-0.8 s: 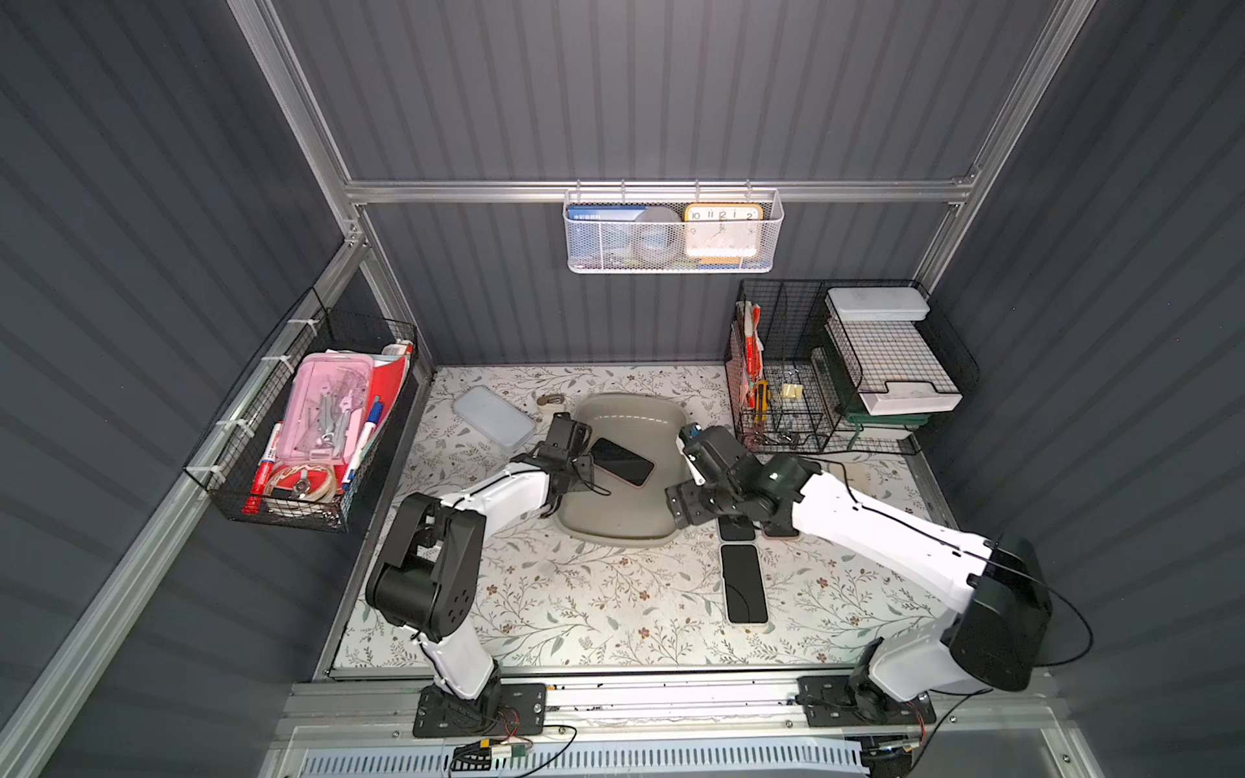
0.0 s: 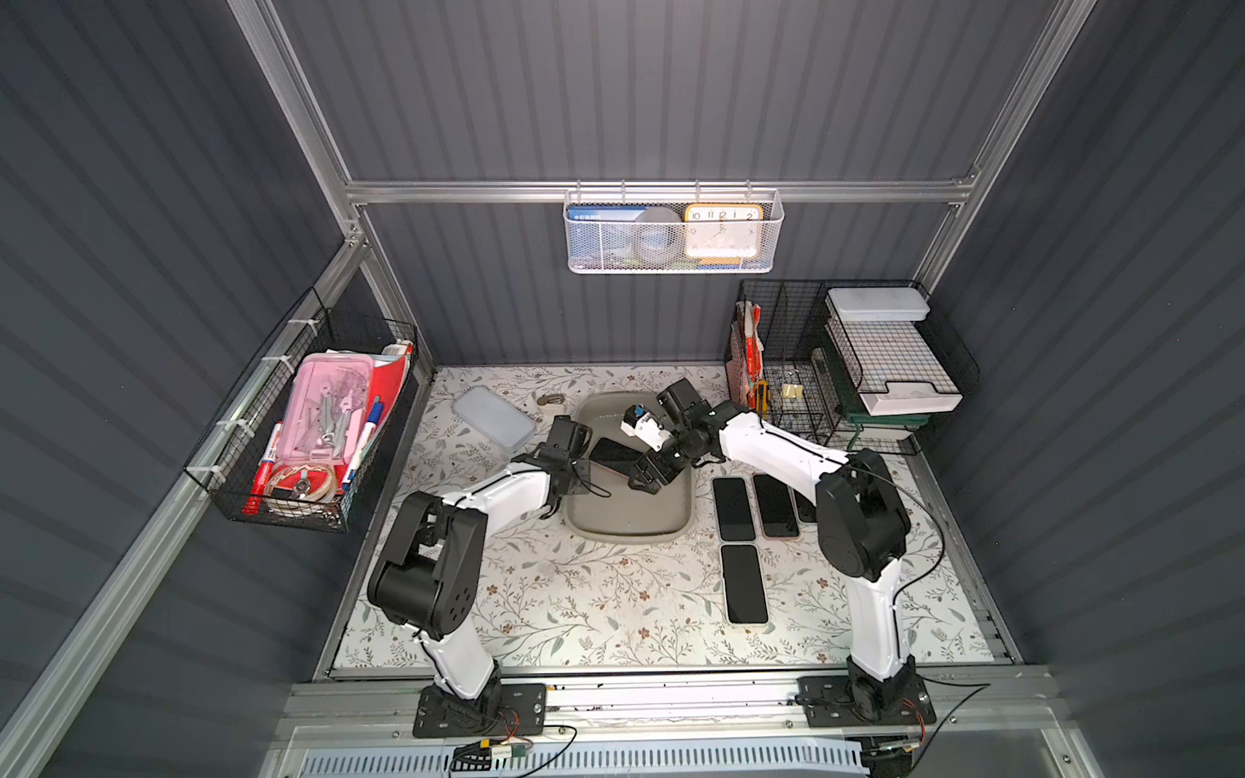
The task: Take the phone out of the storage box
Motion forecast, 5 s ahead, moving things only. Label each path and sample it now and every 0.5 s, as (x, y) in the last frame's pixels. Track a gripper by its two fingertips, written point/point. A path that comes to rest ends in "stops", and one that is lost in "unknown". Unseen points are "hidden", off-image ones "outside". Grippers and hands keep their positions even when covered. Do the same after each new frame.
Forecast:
black phone with pink edge: (621, 459) (621, 457) (622, 455) (622, 455) (623, 441) (637, 425) (681, 432) (709, 464) (723, 495) (764, 532) (794, 555)
grey plastic storage box: (628, 467) (630, 463) (630, 461) (630, 461) (631, 460) (634, 455) (638, 434) (637, 408) stops
left gripper: (580, 478)/(566, 478) (582, 475)/(568, 475) (584, 473)/(570, 473) (584, 471)/(570, 471) (584, 470)/(570, 470) (586, 464)/(572, 464) (592, 440)/(579, 440) (595, 410)/(581, 410) (593, 401)/(584, 410) (592, 398)/(590, 421) (595, 407)/(595, 436)
right gripper: (634, 484)/(648, 459) (634, 482)/(650, 457) (630, 475)/(646, 451) (628, 475)/(644, 451) (631, 463)/(648, 440) (644, 451)/(664, 430) (680, 460)/(706, 448) (705, 493)/(734, 483) (717, 519)/(747, 510) (753, 547)/(785, 541) (777, 563)/(818, 559)

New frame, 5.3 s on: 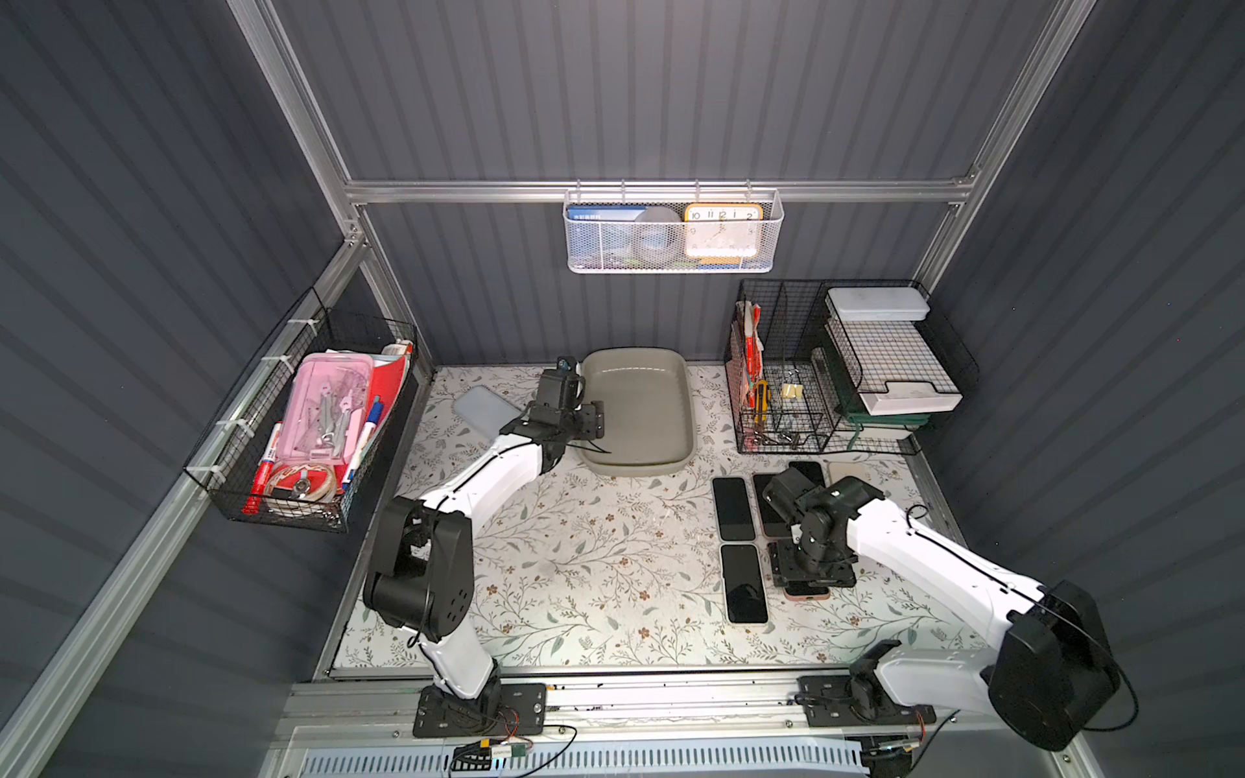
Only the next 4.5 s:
left gripper: (599, 405)/(599, 436) (597, 399)/(597, 432) (599, 397)/(599, 430) (599, 397)/(599, 430) (593, 414)/(592, 447) (572, 431)/(544, 453) (538, 439)/(472, 447) (528, 436)/(466, 445) stops
right gripper: (776, 570)/(825, 566) (770, 576)/(819, 574) (768, 574)/(817, 572) (765, 572)/(815, 570) (767, 518)/(787, 501) (779, 493)/(782, 465) (798, 505)/(805, 475) (803, 503)/(811, 472) (799, 497)/(806, 467) (798, 496)/(803, 465)

